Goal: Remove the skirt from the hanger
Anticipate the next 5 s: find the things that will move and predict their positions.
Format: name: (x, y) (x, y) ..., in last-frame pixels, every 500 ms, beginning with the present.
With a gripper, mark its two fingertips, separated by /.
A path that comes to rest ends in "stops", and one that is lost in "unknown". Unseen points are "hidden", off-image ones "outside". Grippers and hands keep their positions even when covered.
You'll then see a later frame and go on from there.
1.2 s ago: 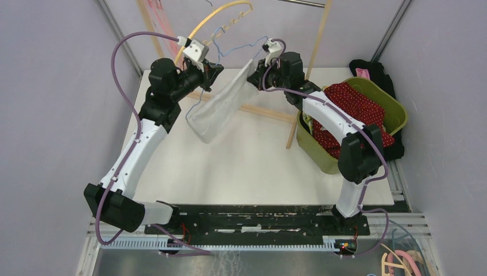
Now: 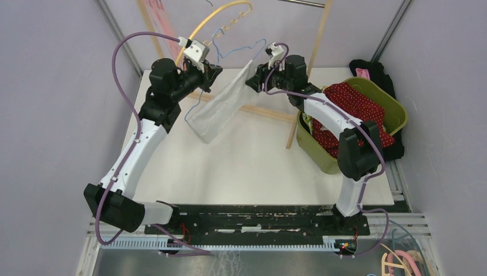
white skirt: (221, 105) (228, 102) (237, 96) (291, 78) (322, 101) (347, 130) (348, 131) (351, 131) stops
blue wire hanger: (224, 72) (223, 72) (222, 72) (218, 72) (218, 71) (218, 71) (219, 64) (222, 56) (227, 45) (232, 32) (236, 27)
robot's left gripper: (222, 68)/(222, 68) (220, 66)/(220, 66) (218, 65)/(218, 65) (217, 65)/(217, 65) (218, 65)/(218, 65) (219, 64)/(219, 64) (218, 62)/(218, 62) (222, 48)/(222, 48) (227, 41)/(227, 41) (232, 22)/(232, 22) (236, 20)/(236, 20)
robot's right gripper: (246, 83)/(253, 78) (251, 88)/(251, 88) (269, 68)/(269, 68) (322, 41)/(322, 41) (407, 47)/(407, 47) (368, 76)/(368, 76) (357, 105)/(361, 106) (346, 85)/(362, 90) (345, 71)/(362, 77) (341, 71)/(358, 77) (341, 71)/(358, 75)

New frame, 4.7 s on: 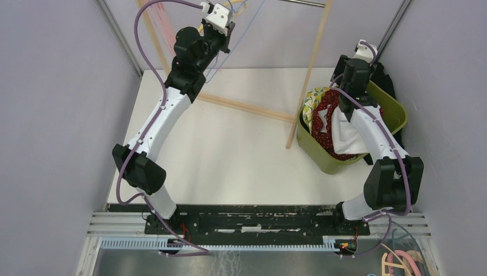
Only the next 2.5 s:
blue wire hanger: (234, 28) (237, 27) (243, 29) (249, 30) (242, 39) (246, 33)
robot's left gripper: (234, 23)/(234, 23) (239, 23)/(239, 23) (243, 27)/(243, 27) (231, 24)/(252, 36) (210, 25)/(235, 37) (194, 73)/(218, 81)

